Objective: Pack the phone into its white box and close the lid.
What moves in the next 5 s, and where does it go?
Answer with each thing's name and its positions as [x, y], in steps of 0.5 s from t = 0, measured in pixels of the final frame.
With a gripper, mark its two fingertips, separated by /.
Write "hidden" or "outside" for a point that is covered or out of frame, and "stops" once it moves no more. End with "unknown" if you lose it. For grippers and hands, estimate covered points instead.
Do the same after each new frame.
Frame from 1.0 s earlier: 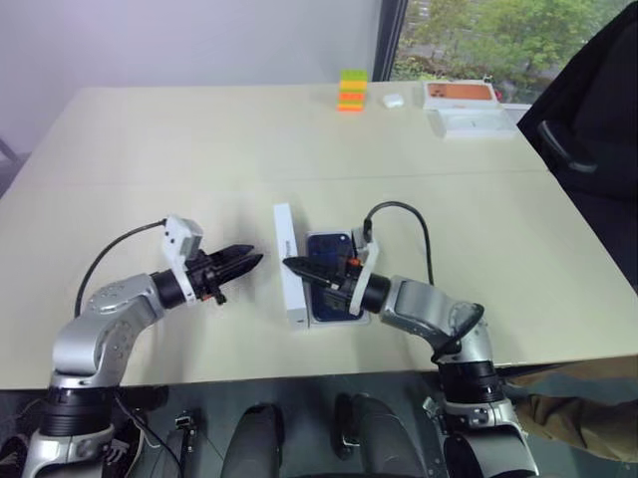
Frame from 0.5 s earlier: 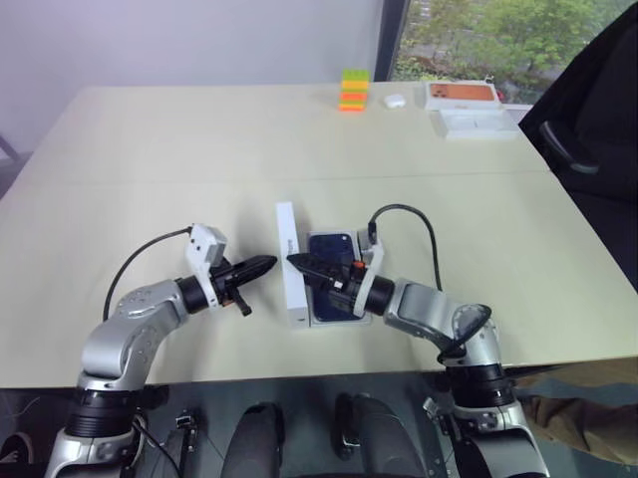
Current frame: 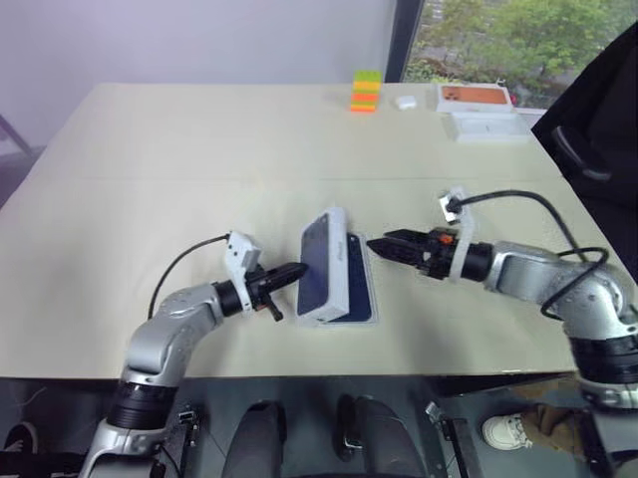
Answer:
white box lid with blue phone picture: [323, 266] [326, 274] [328, 275] [341, 274] [343, 275] [345, 275] [343, 280] stops
left gripper: [306, 265]/[308, 267] [305, 262]/[307, 264] [274, 269]/[276, 272] [306, 272]/[308, 275] [308, 267]/[310, 269] [327, 236]/[329, 238] [329, 249]/[331, 251] [325, 270]/[327, 272] [284, 264]/[290, 272] [228, 255]/[245, 274] [187, 261]/[209, 291]
right gripper: [383, 234]/[366, 243] [382, 240]/[366, 256] [371, 260]/[370, 262] [368, 261]/[367, 263] [385, 268]/[383, 271] [360, 214]/[358, 216] [358, 247]/[356, 249] [362, 288]/[360, 290] [376, 273]/[372, 284] [398, 247]/[390, 281] [415, 237]/[406, 285]

